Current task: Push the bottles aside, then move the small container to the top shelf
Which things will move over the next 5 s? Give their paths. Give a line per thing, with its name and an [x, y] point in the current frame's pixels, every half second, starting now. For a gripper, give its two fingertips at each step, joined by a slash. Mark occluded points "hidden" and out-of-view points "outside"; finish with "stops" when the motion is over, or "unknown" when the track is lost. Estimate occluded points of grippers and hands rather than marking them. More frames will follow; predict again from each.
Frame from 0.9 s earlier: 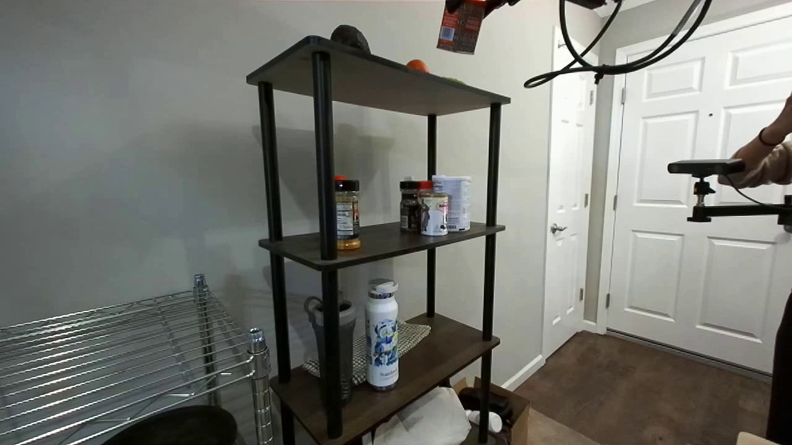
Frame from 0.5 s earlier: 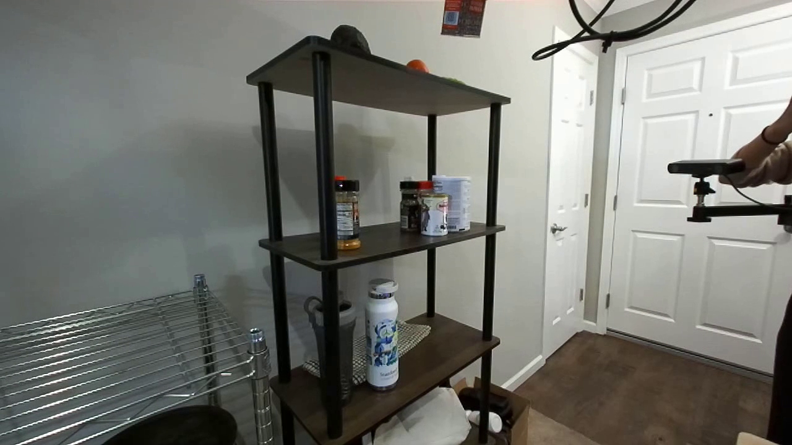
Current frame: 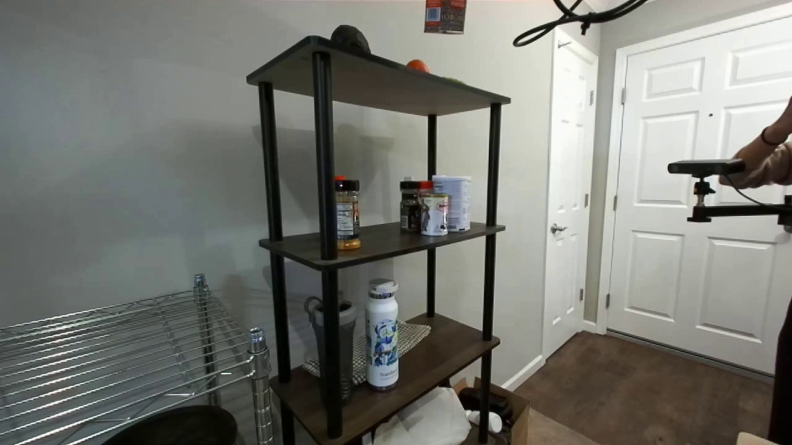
red spice tin: [445, 5] [426, 12] [412, 21] [399, 30] [391, 39] [391, 42] [394, 46] stops
gripper: outside outside [421, 11]/[391, 7] [410, 19]/[382, 15] [404, 31]/[377, 27] [405, 34]/[378, 29] [411, 33]/[376, 26] [414, 32]/[377, 23] [424, 30]/[387, 21] [424, 23]/[386, 5] [436, 25]/[397, 5]

